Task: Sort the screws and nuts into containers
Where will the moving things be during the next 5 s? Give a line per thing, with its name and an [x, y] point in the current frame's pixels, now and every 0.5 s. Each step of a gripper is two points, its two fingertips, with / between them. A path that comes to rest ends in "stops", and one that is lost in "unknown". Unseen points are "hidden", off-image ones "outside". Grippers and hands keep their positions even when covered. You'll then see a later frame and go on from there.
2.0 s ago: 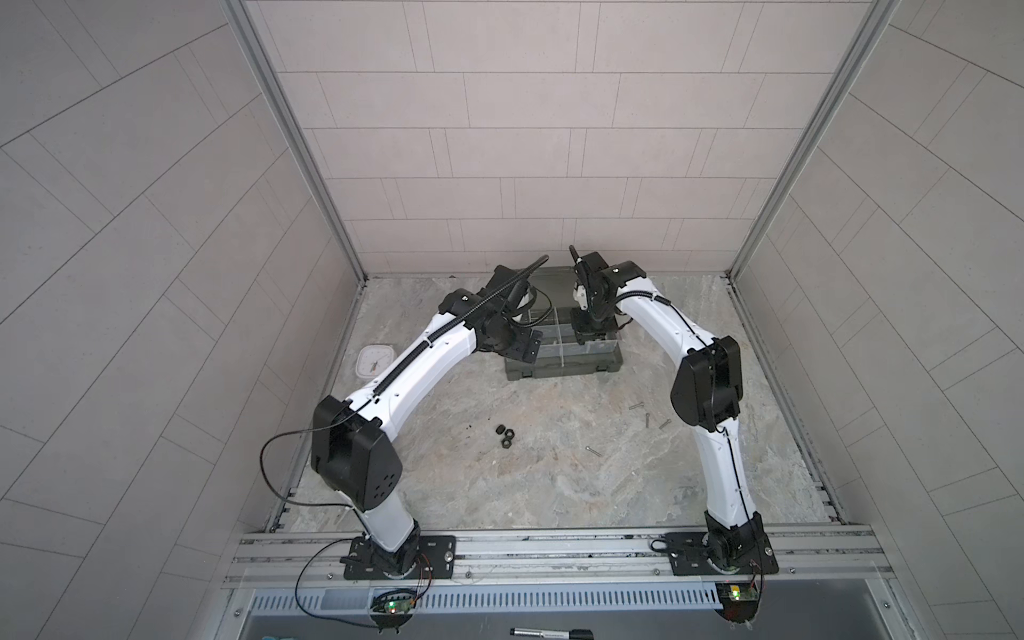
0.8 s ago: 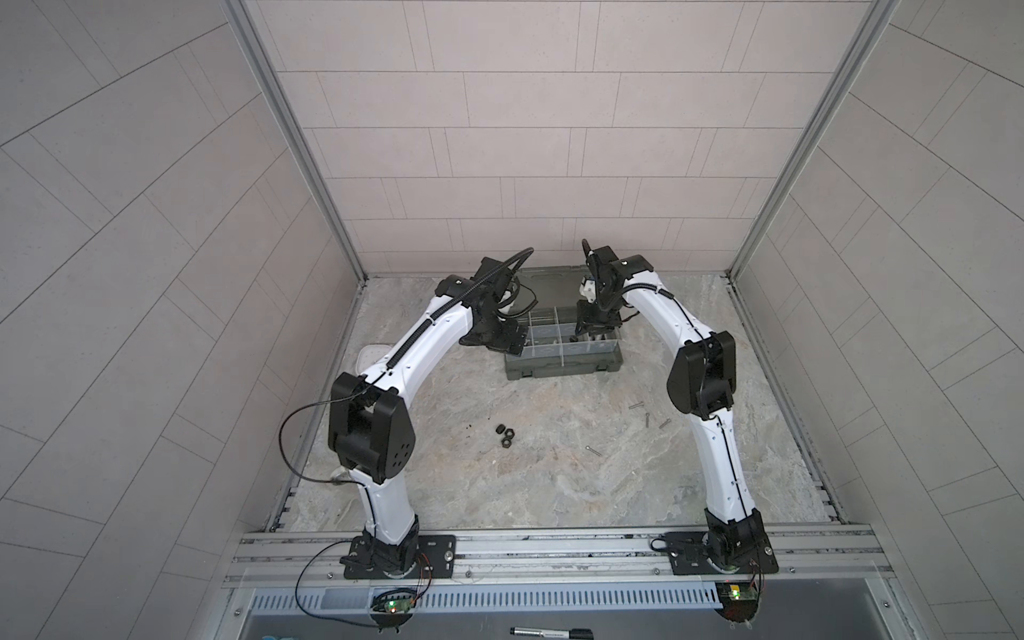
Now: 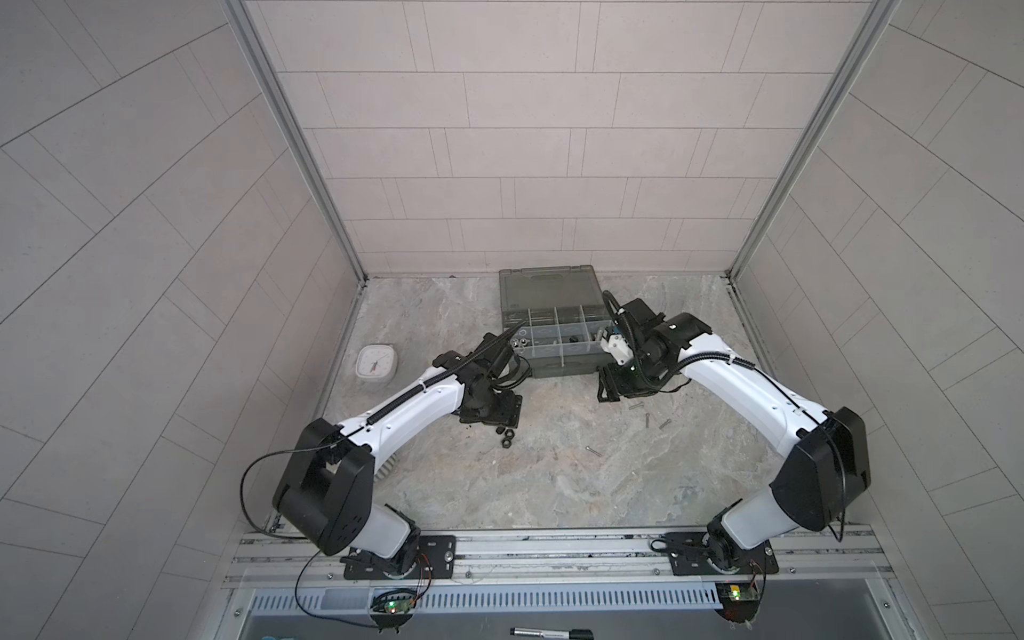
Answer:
left gripper: [502, 426]/[515, 418] [493, 430]/[507, 427] [493, 432]/[507, 430] [494, 431]/[505, 430] [501, 415]/[511, 415] [523, 377]/[532, 376] [543, 349]/[552, 348] [552, 345]/[562, 343] [562, 340]/[572, 338] [566, 332]/[577, 327] [547, 349]/[561, 343]
right gripper: [600, 394]/[606, 402] [616, 406]/[624, 418] [619, 408]/[627, 419] [620, 408]/[628, 420] [618, 408]/[626, 421] [619, 404]/[627, 417] [620, 387]/[626, 400] [616, 363]/[621, 376] [612, 339]/[617, 352] [611, 336]/[617, 348] [614, 358]/[623, 372]

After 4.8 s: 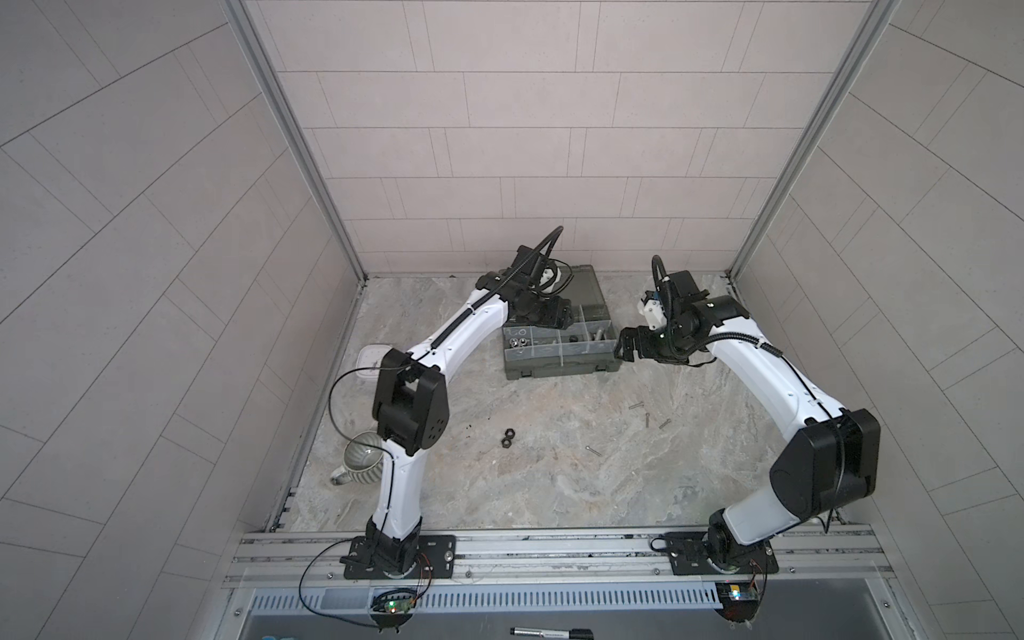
left gripper: [557, 328]/[570, 322] [528, 390]/[543, 386] [506, 440]/[520, 438] [506, 439]/[518, 438] [506, 437]/[516, 438] [513, 426]/[522, 427] [527, 401]/[536, 402] [549, 341]/[558, 341] [559, 336]/[569, 335] stops
right gripper: [614, 347]/[622, 360] [613, 380]/[625, 395] [615, 409]/[630, 425] [619, 411]/[633, 427] [621, 412]/[636, 428] [622, 410]/[637, 426] [623, 404]/[637, 420] [622, 382]/[634, 397] [617, 350]/[626, 365] [611, 335]/[619, 347] [609, 337]/[617, 349]

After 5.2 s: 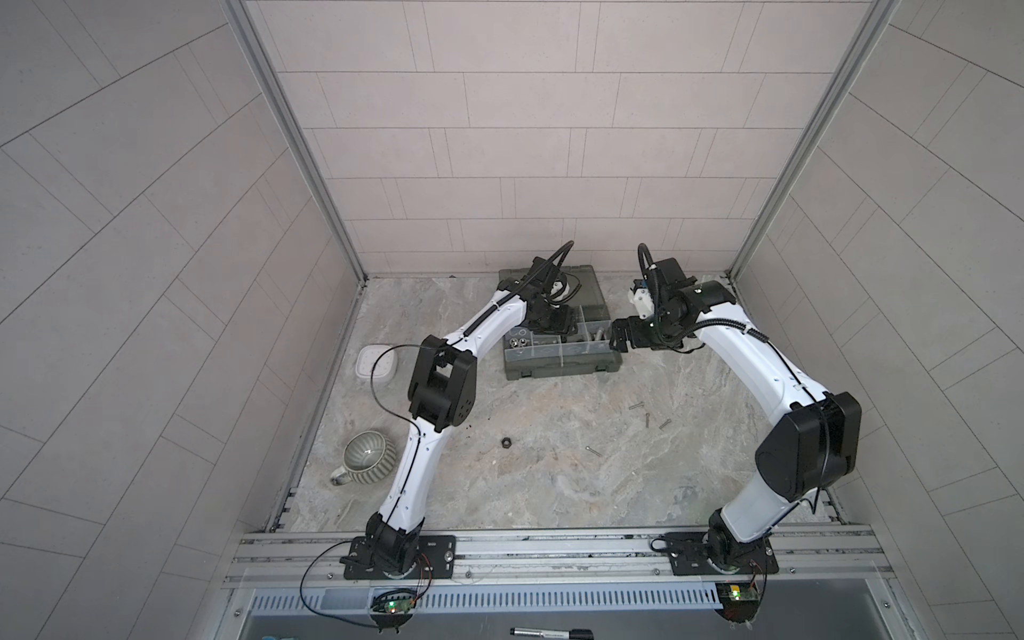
left gripper: [558, 334]/[571, 331] [508, 402]/[523, 400] [491, 443]/[507, 442] [495, 445]/[511, 443] [497, 442]/[513, 442] [499, 442]/[512, 442] [501, 443]/[510, 443] [506, 437]/[515, 437] [526, 401]/[536, 401] [545, 365]/[555, 365] [551, 349]/[561, 348]
right gripper: [610, 339]/[618, 352] [595, 376]/[605, 387] [590, 410]/[603, 421] [600, 414]/[613, 428] [605, 417]/[619, 431] [608, 419]/[621, 433] [609, 421]/[622, 435] [611, 419]/[624, 434] [616, 407]/[627, 421] [618, 385]/[627, 399] [610, 359]/[618, 372]

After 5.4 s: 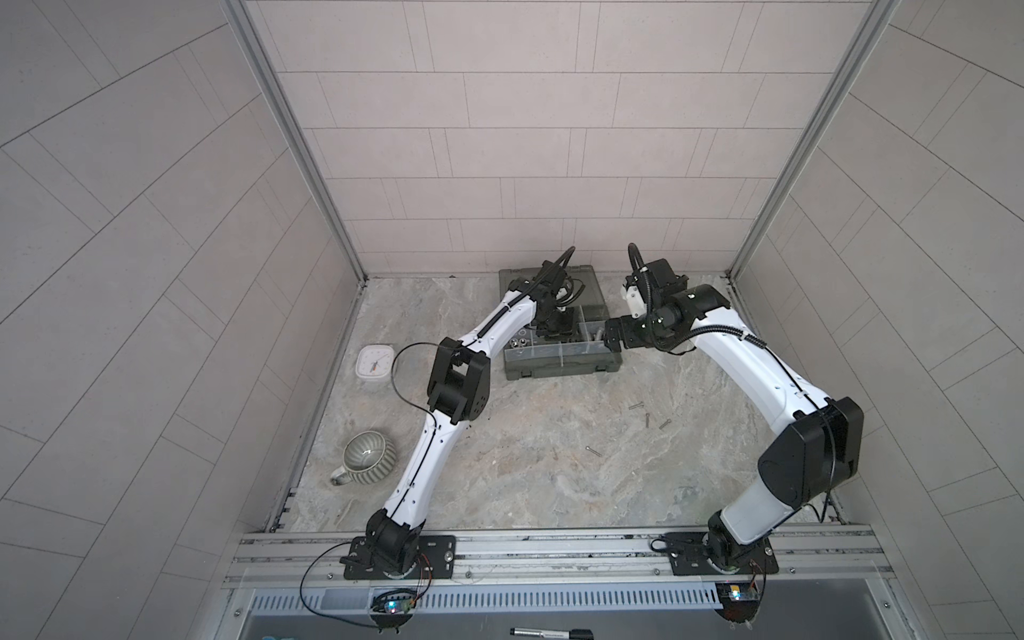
grey compartment box: [557, 323] [557, 323] [557, 323] [557, 323] [556, 324] [552, 331] [545, 345] stops
left gripper: [555, 336]/[566, 334] [544, 334]/[556, 330] [520, 350]/[533, 346] [501, 368]/[513, 363] [502, 367]/[511, 362] [491, 371]/[501, 366] [483, 390]/[493, 385] [480, 395]/[493, 387] [493, 394]/[498, 373] [498, 387]/[501, 363] [504, 376]/[507, 355]
right gripper: [603, 338]/[611, 350] [609, 344]/[617, 355] [611, 348]/[619, 356] [609, 348]/[618, 355] [604, 348]/[614, 356] [595, 363]/[605, 371] [593, 382]/[602, 390] [616, 390]/[626, 395] [637, 416]/[653, 419] stops

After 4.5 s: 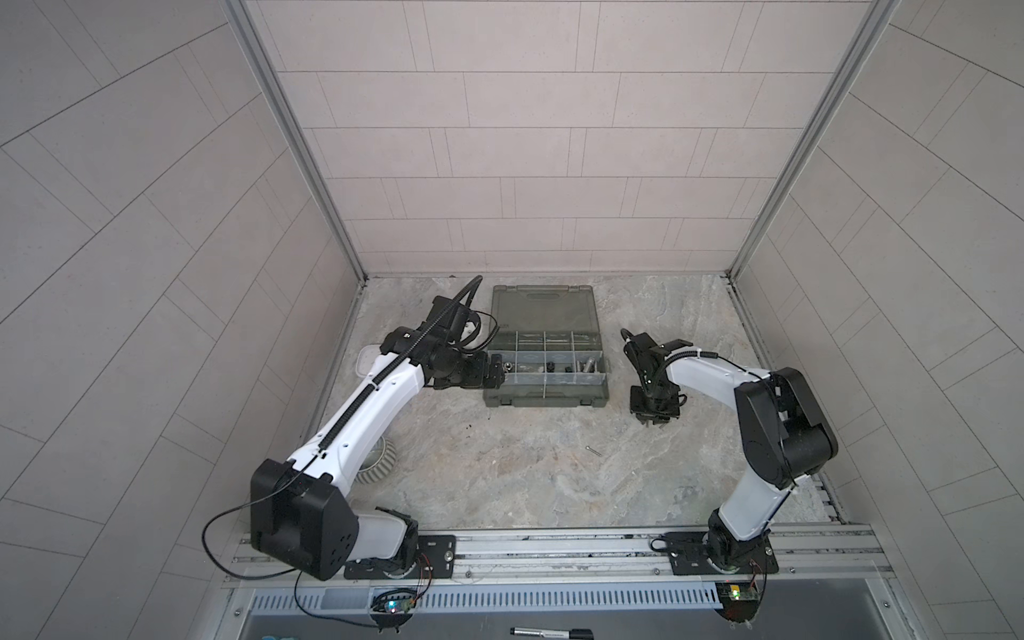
left gripper: [498, 387]/[501, 363] [504, 376]/[507, 355] [505, 377]/[509, 357] [504, 378]/[507, 357] [503, 375]/[506, 354] [504, 371]/[507, 350] [497, 368]/[501, 347] [495, 370]/[498, 349] [496, 366]/[499, 345] [521, 359]/[525, 338] [565, 375]/[576, 356]
right gripper: [640, 421]/[654, 422] [642, 419]/[651, 421] [642, 419]/[650, 421] [644, 421]/[651, 422] [636, 393]/[643, 395] [604, 367]/[611, 369] [553, 354]/[559, 356] [539, 359]/[548, 360] [556, 359]/[566, 361] [620, 381]/[630, 384] [656, 416]/[667, 420]

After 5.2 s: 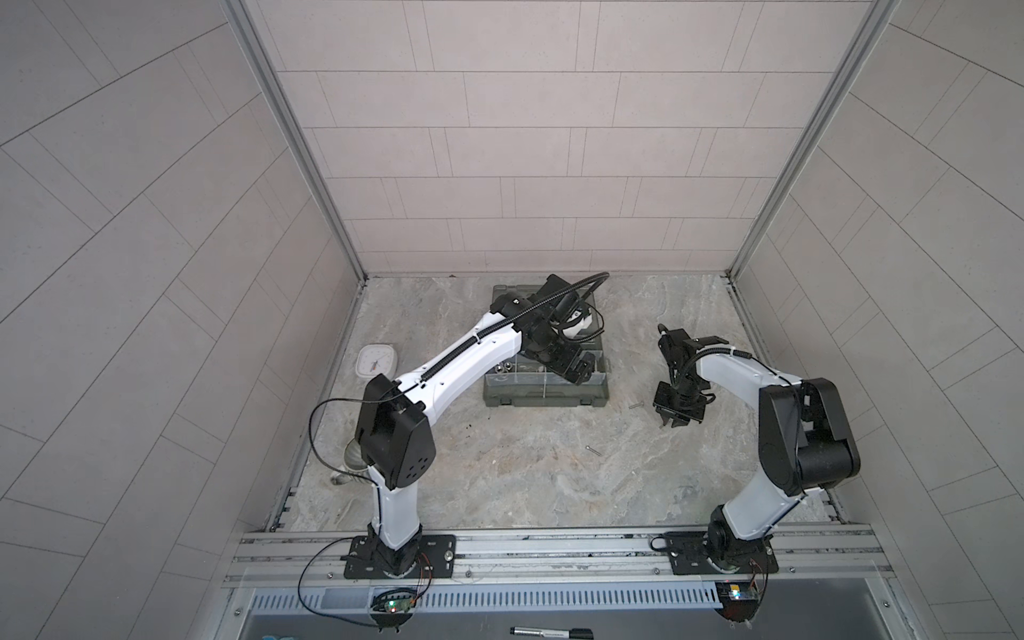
left gripper: [579, 382]/[592, 365] [574, 384]/[587, 365] [573, 384]/[586, 365] [566, 384]/[579, 365] [544, 384]/[555, 363] [510, 378]/[518, 356] [493, 383]/[499, 360] [483, 383]/[489, 359] [512, 377]/[519, 355] [552, 370]/[563, 351] [560, 373]/[571, 352]
right gripper: [662, 422]/[674, 427] [661, 422]/[672, 426] [661, 424]/[669, 427] [660, 419]/[666, 422] [644, 389]/[650, 392] [586, 357]/[592, 359] [548, 359]/[554, 361] [535, 360]/[544, 362] [575, 380]/[586, 382] [630, 406]/[642, 411] [630, 402]/[643, 408]

